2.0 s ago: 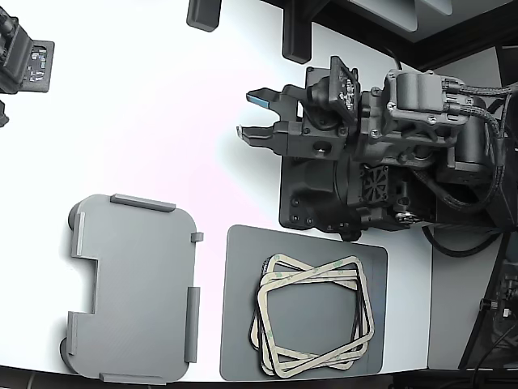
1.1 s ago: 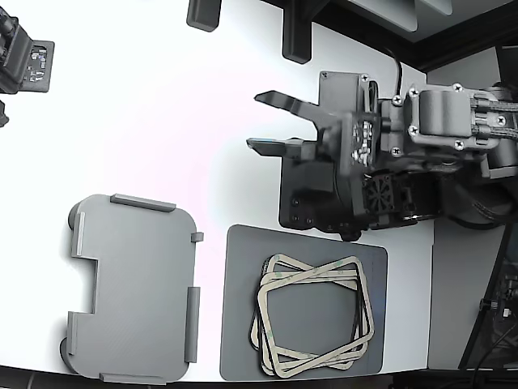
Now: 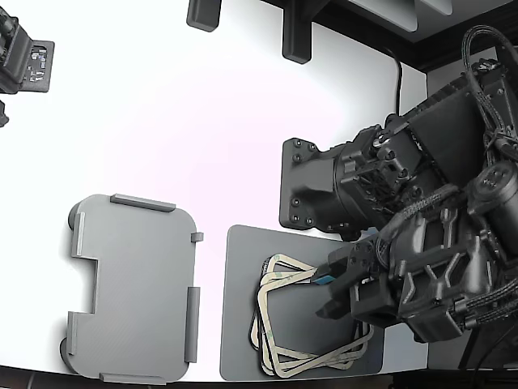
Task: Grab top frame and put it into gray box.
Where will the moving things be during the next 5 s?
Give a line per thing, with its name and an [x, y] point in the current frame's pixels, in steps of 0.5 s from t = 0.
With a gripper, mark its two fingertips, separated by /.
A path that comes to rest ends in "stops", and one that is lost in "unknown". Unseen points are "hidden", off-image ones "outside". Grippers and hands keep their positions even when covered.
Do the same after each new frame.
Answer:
black robot gripper: [316, 314]/[310, 280] [341, 340]/[331, 306] [350, 353]/[342, 323] [348, 359]/[342, 328] [345, 360]/[340, 337] [345, 360]/[340, 337] [343, 361]/[339, 338] [342, 359]/[339, 339] [341, 357]/[339, 340] [338, 362]/[338, 347] [334, 370]/[335, 357]

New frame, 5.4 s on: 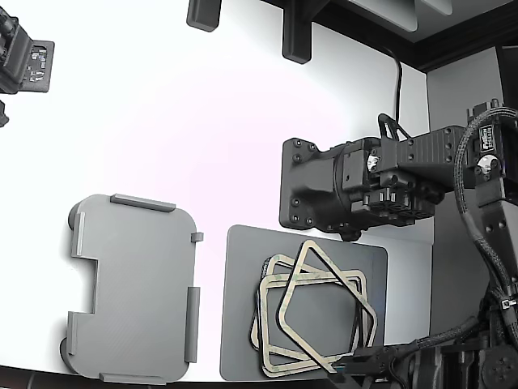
beige rectangular frame: [328, 316] [286, 361] [225, 375] [157, 318] [146, 296] [144, 295] [141, 292] [139, 289] stops
black robot gripper: [330, 377]/[333, 366] [274, 350]/[276, 355] [225, 321]/[224, 333] [201, 292]/[198, 289] [194, 278]/[190, 276] [190, 279]/[187, 277] [186, 277]/[183, 276] [185, 273]/[181, 272] [185, 271]/[182, 270] stops

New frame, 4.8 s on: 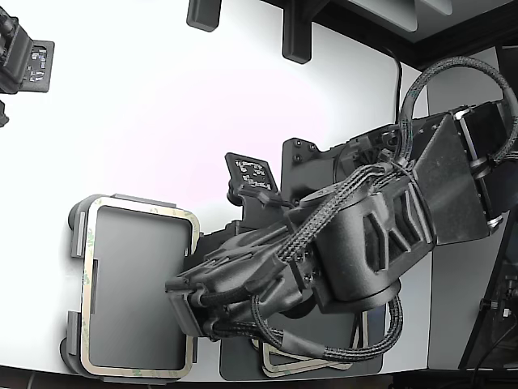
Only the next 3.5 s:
black robot gripper: [185, 268]/[182, 267] [185, 267]/[182, 265] [184, 267]/[180, 265] [182, 267]/[179, 265] [180, 268]/[177, 266] [182, 267]/[174, 263] [173, 207]/[161, 203] [209, 118]/[197, 138]

